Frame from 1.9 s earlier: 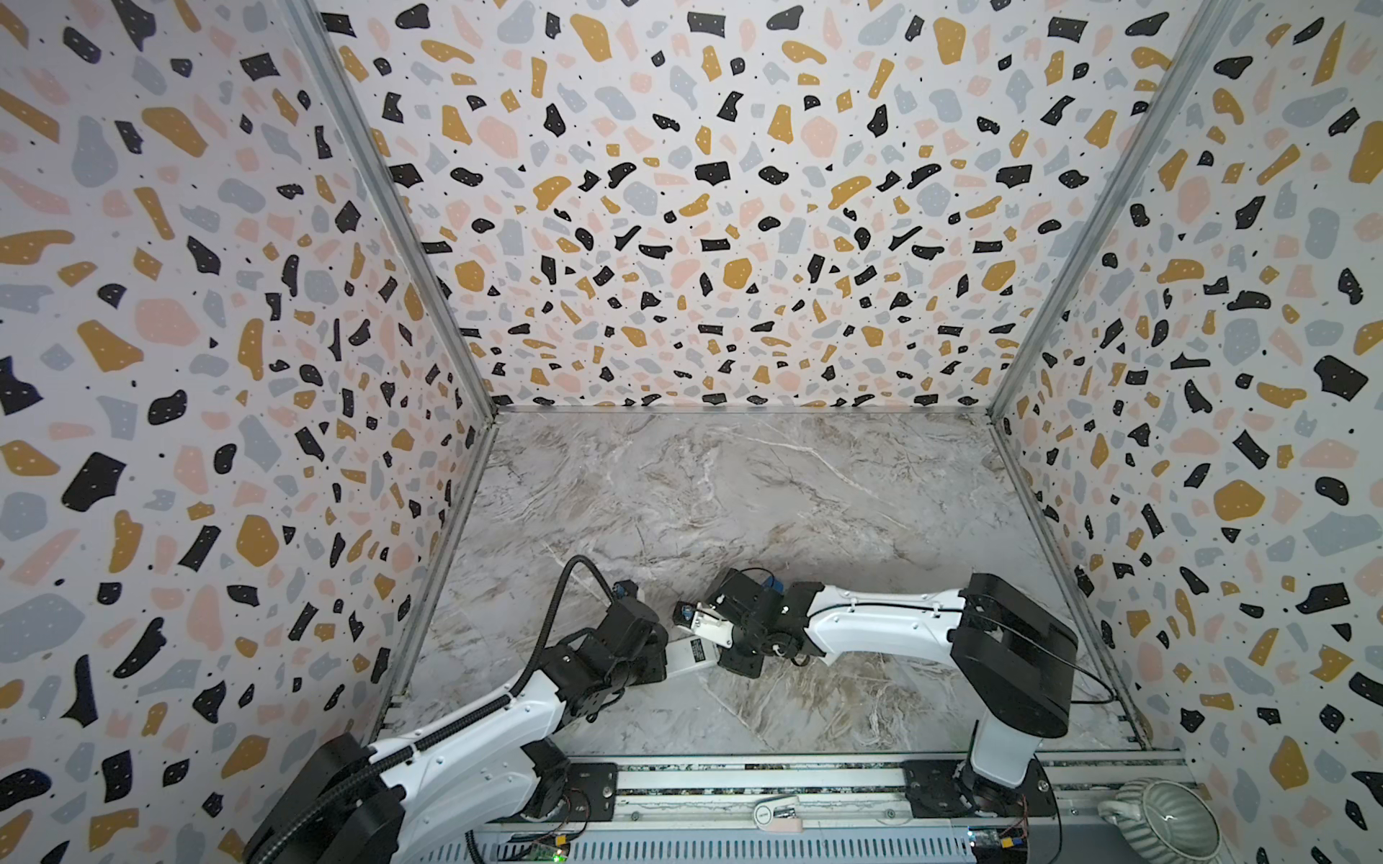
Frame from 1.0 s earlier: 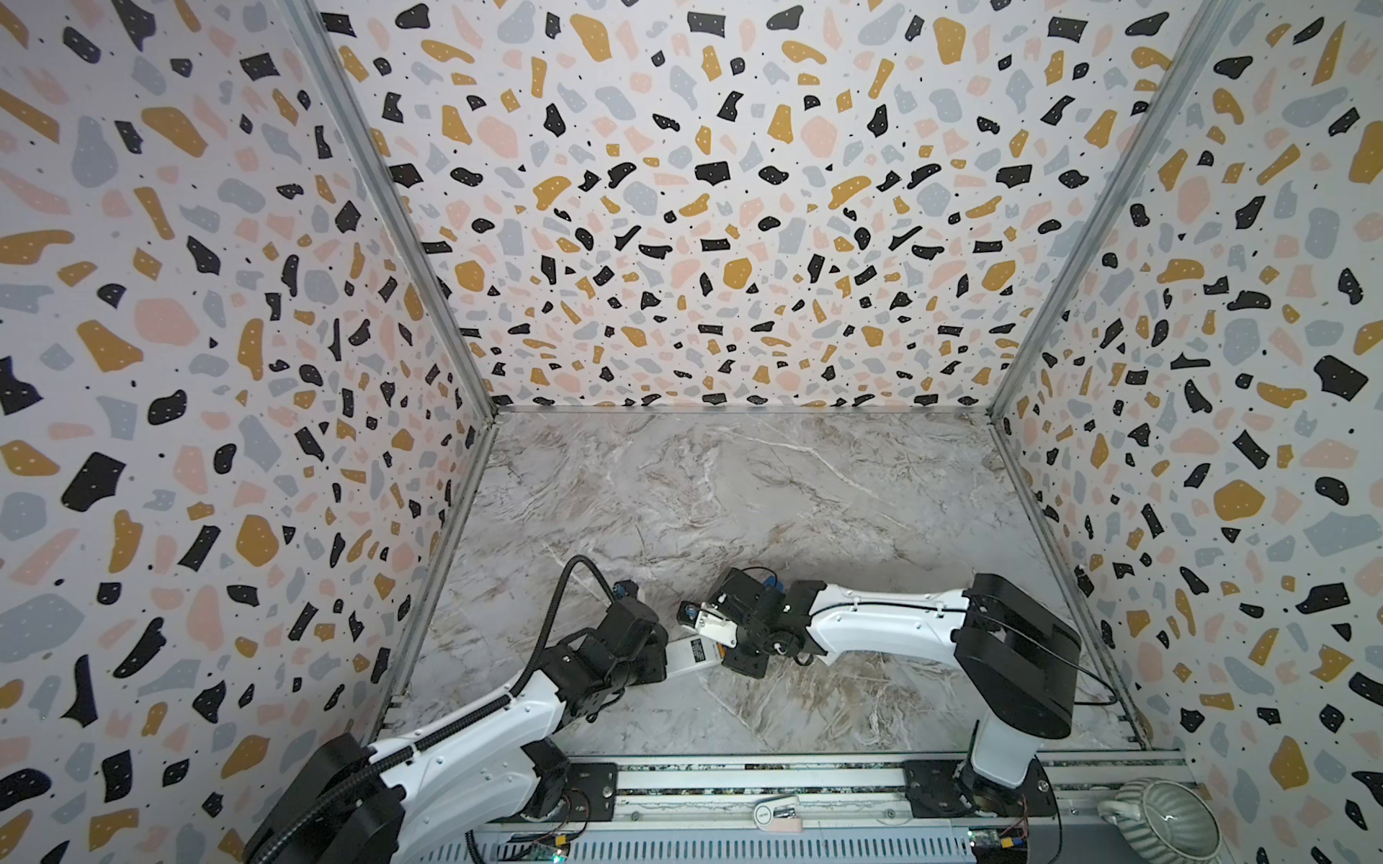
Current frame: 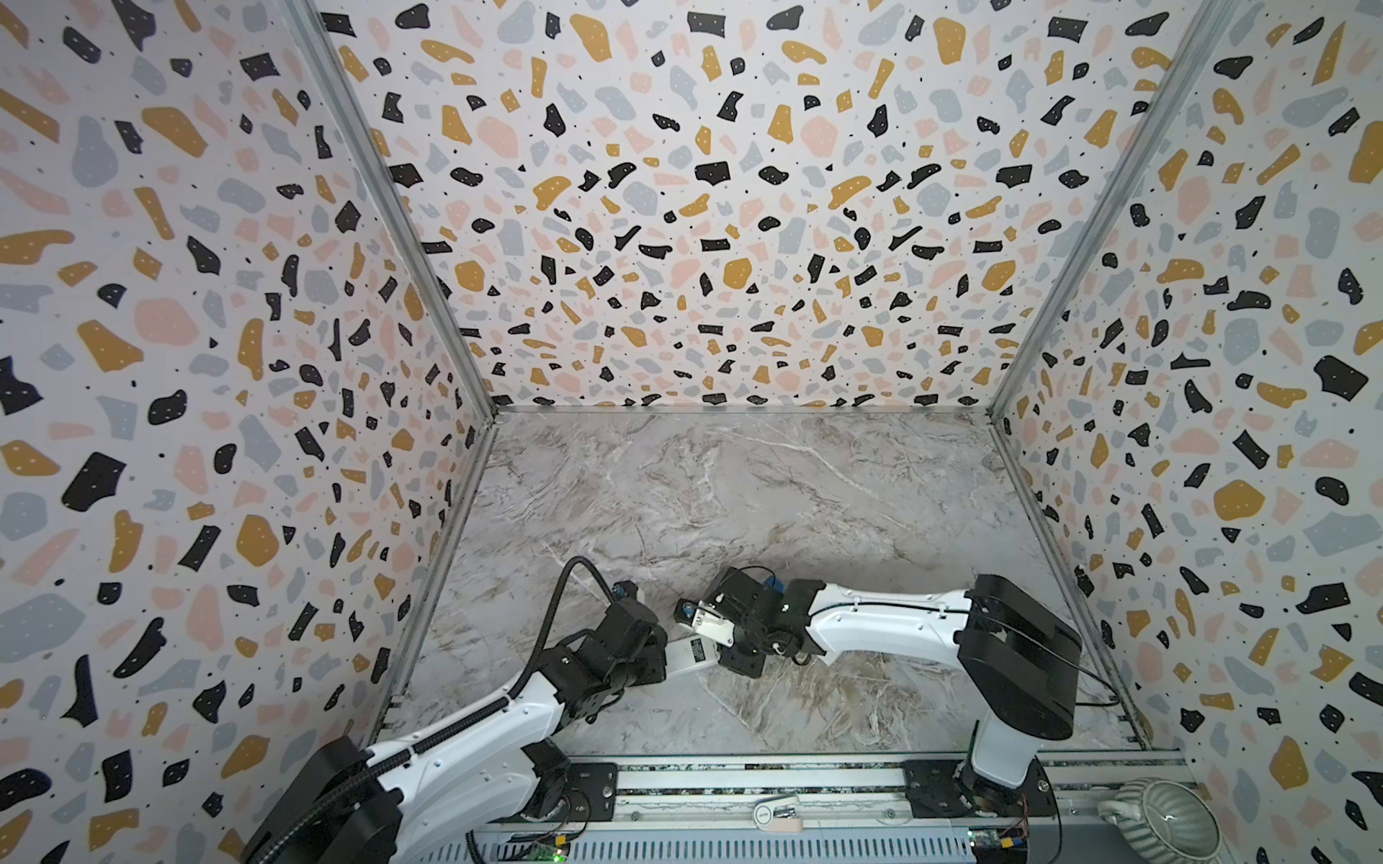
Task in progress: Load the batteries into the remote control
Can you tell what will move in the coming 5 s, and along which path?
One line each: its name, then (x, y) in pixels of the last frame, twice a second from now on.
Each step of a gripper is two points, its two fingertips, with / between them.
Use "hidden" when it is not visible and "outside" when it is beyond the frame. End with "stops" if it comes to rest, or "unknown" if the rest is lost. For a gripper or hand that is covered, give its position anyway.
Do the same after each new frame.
left gripper: (666, 676)/(659, 646) (666, 676)/(659, 646) (664, 675)/(659, 644) (660, 672)/(658, 640) (660, 665)/(661, 633) (665, 654)/(673, 621) (670, 647)/(683, 612) (675, 643)/(690, 605) stops
right gripper: (720, 654)/(726, 646) (718, 618)/(726, 611) (719, 637)/(727, 632) (717, 648)/(725, 644) (716, 640)/(725, 635) (743, 632)/(736, 616) (785, 643)/(766, 616) (816, 657)/(793, 623) (815, 666)/(793, 631) (815, 671)/(797, 637) (816, 673)/(801, 639)

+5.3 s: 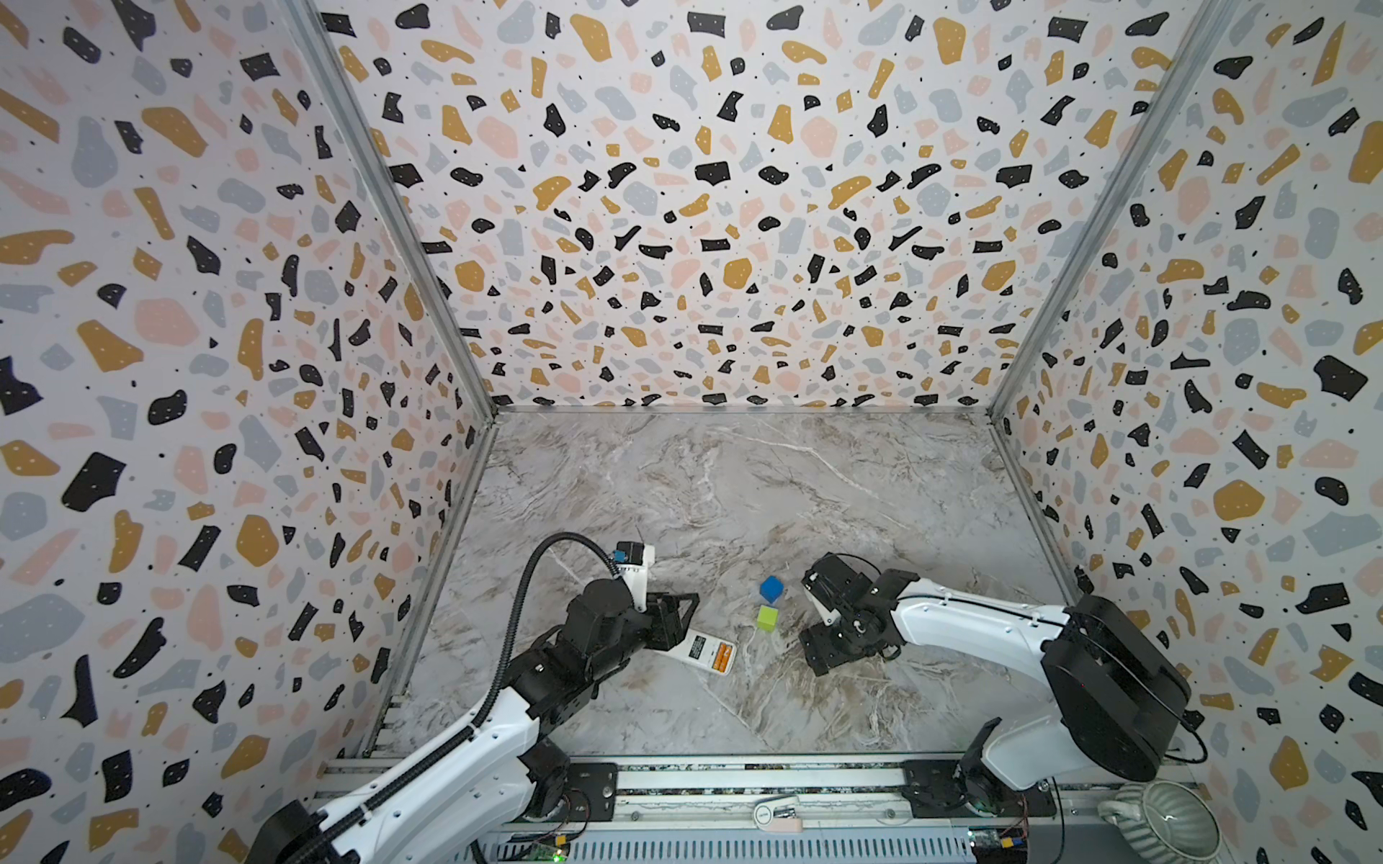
left gripper: (683, 635)/(700, 598) (683, 635)/(700, 598) (683, 635)/(700, 598) (683, 635)/(700, 598) (683, 635)/(700, 598) (683, 635)/(700, 598) (674, 639)/(689, 603) (653, 646)/(661, 616) (655, 652)/(664, 623) stops
right gripper: (819, 672)/(804, 639) (817, 676)/(802, 646) (814, 679)/(797, 649) (810, 682)/(792, 653) (808, 681)/(789, 654) (806, 680)/(787, 654) (787, 689)/(765, 665) (761, 672)/(739, 654) (750, 674)/(729, 658) (741, 676)/(722, 661) (739, 676)/(719, 661)

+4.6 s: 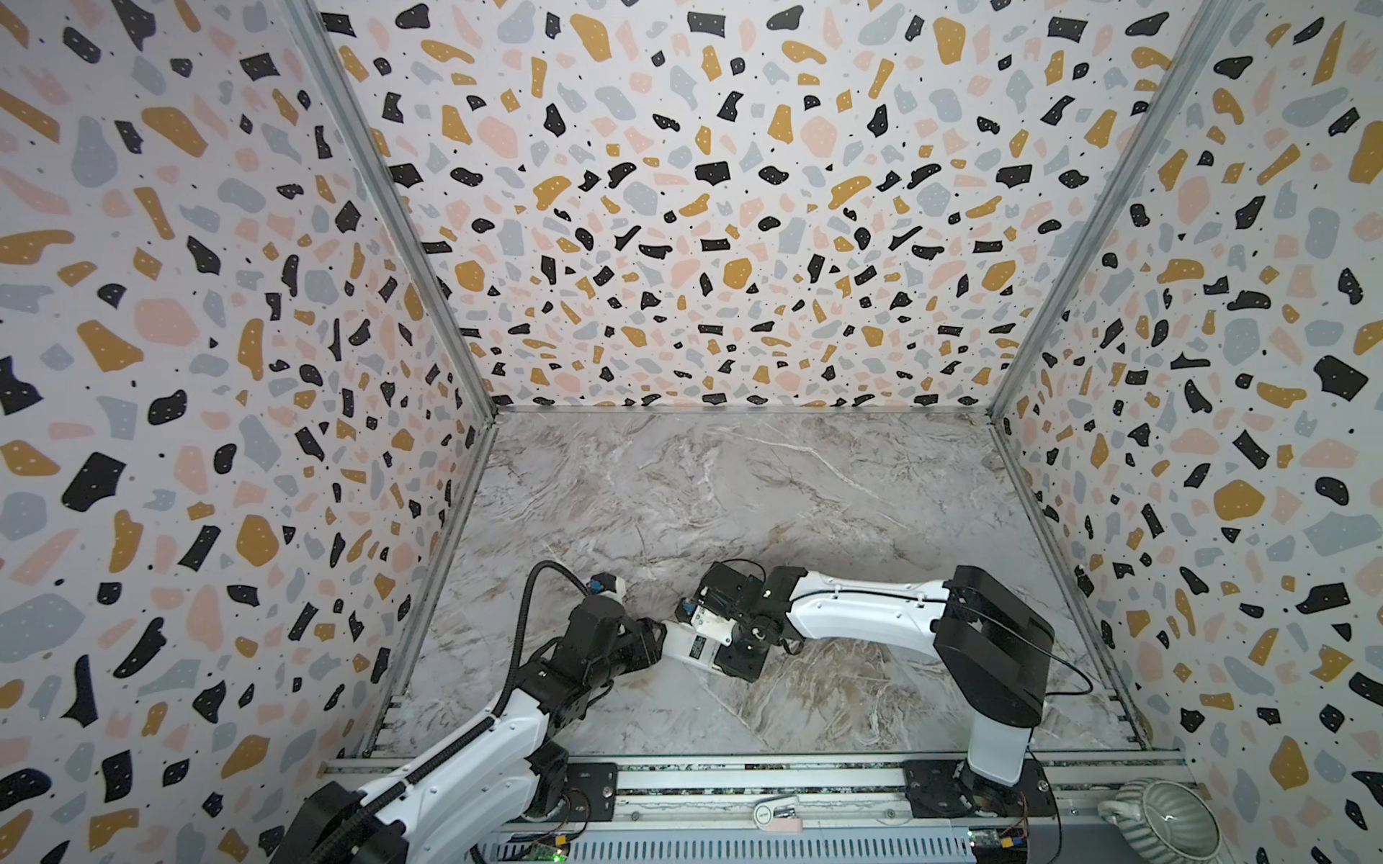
right gripper: (741, 676)/(722, 661) (738, 676)/(718, 661) (735, 676)/(714, 661) (732, 676)/(710, 661) (728, 677)/(706, 661) (726, 678)/(704, 661) (724, 676)/(700, 659) (720, 678)/(694, 659) (716, 682)/(690, 661) (722, 678)/(698, 658) (730, 670)/(713, 652)

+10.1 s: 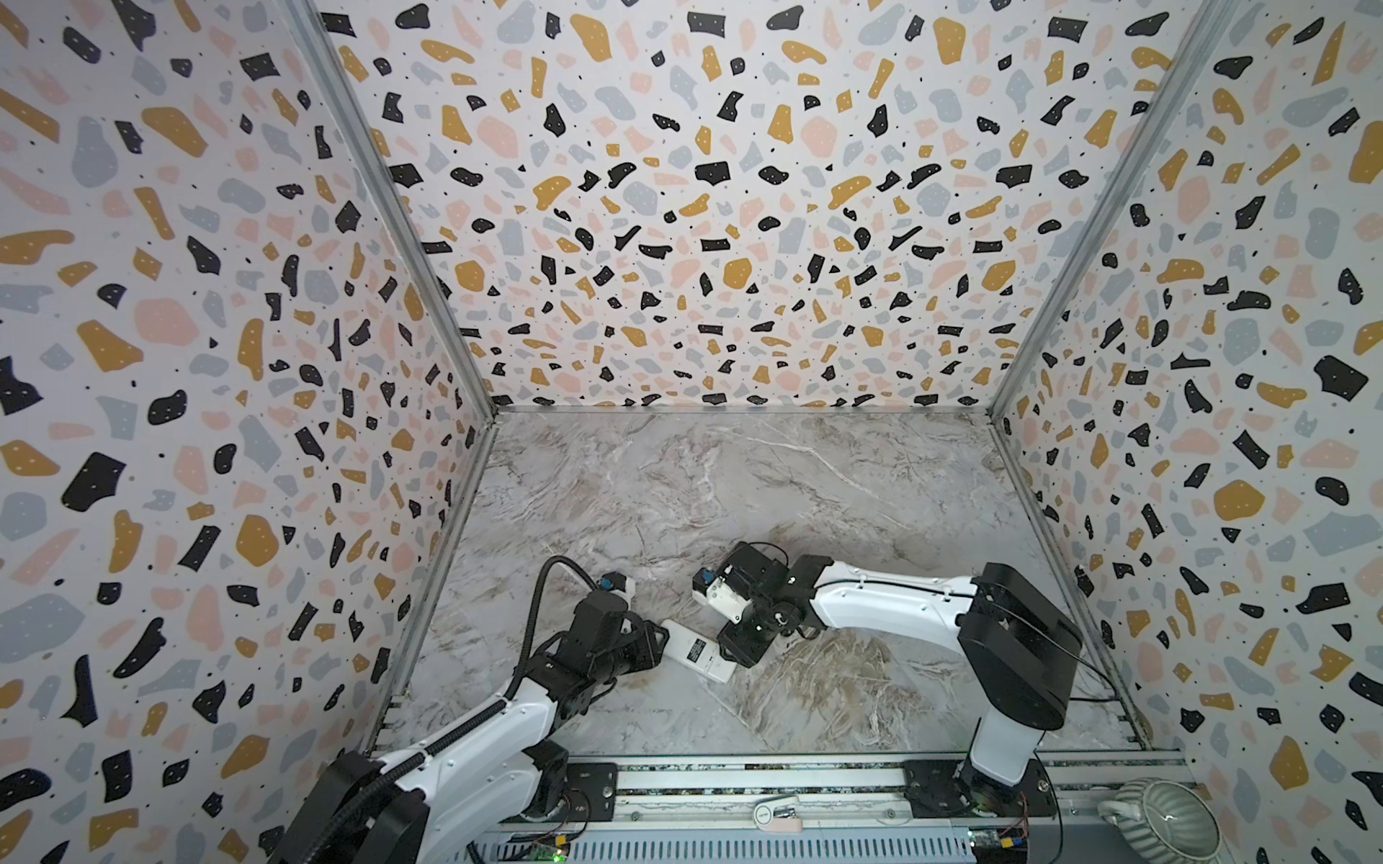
left gripper: (659, 657)/(670, 631) (661, 652)/(672, 622) (666, 654)/(677, 625) (668, 654)/(678, 626) (669, 657)/(680, 629) (672, 665)/(683, 637) (676, 671)/(686, 643) stops
right gripper: (739, 663)/(722, 648) (758, 665)/(741, 648) (751, 671)/(733, 654) stops

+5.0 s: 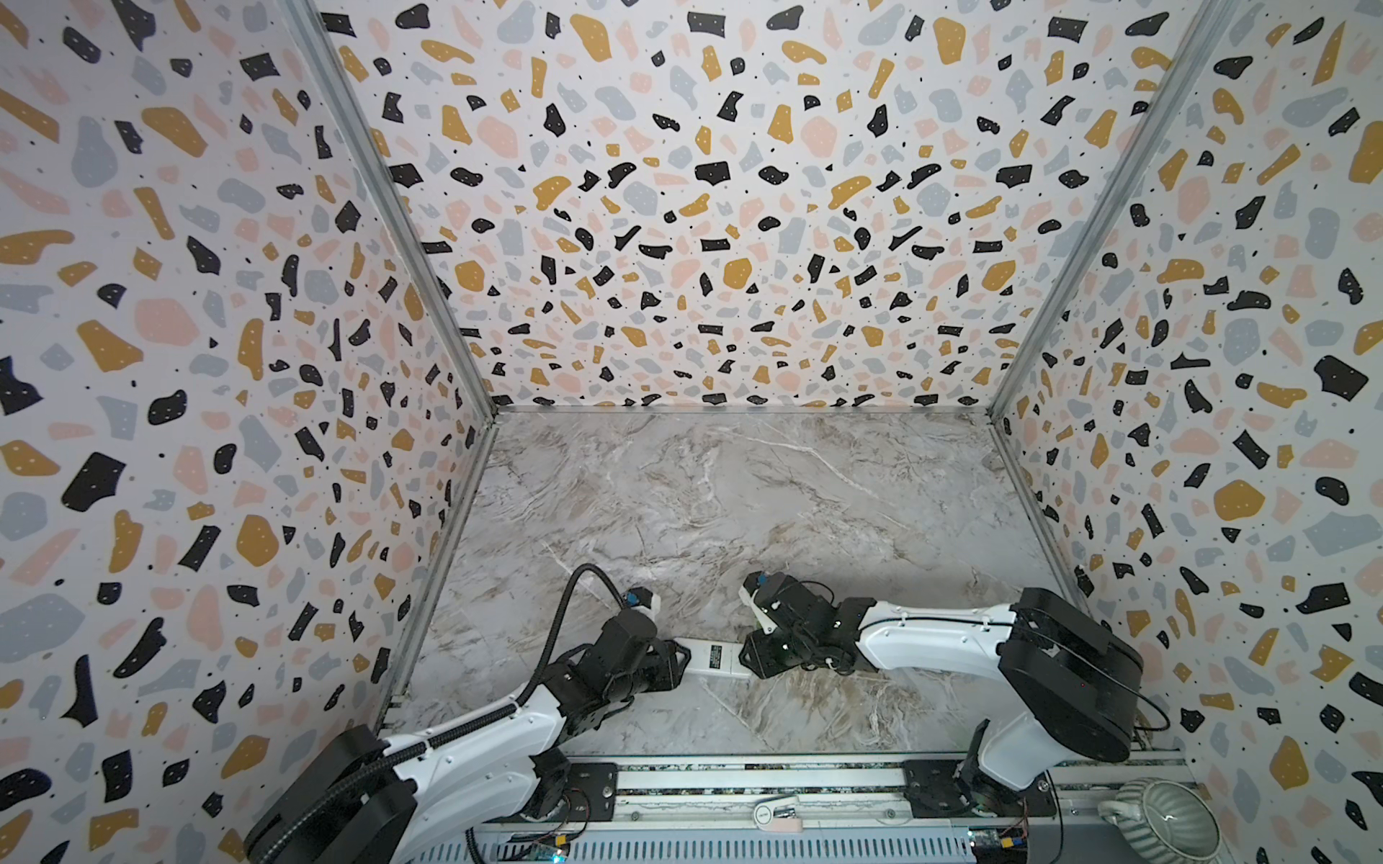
white remote control: (718, 659) (718, 659) (715, 659) (713, 659) (710, 658) (705, 657) (705, 657) (705, 657) (705, 657) (712, 632) (723, 590)
white battery cover: (739, 661) (739, 661) (737, 661) (735, 661) hidden (730, 659) hidden hidden hidden hidden (740, 606)
left gripper: (681, 678)/(689, 648) (681, 678)/(689, 648) (684, 676)/(690, 645) (687, 674)/(691, 641) (681, 661)/(686, 628) (672, 641)/(678, 611) (669, 639)/(675, 608) (666, 639)/(673, 608) (664, 639)/(671, 607) (670, 633)/(684, 594) (681, 626)/(706, 575)
right gripper: (754, 676)/(743, 652) (752, 676)/(741, 652) (749, 682)/(736, 656) (745, 687)/(730, 659) (748, 695)/(723, 667) (754, 709)/(718, 681) (751, 705)/(716, 684) (746, 697)/(716, 676) (746, 691)/(718, 672) (751, 671)/(721, 650) (758, 638)/(728, 615)

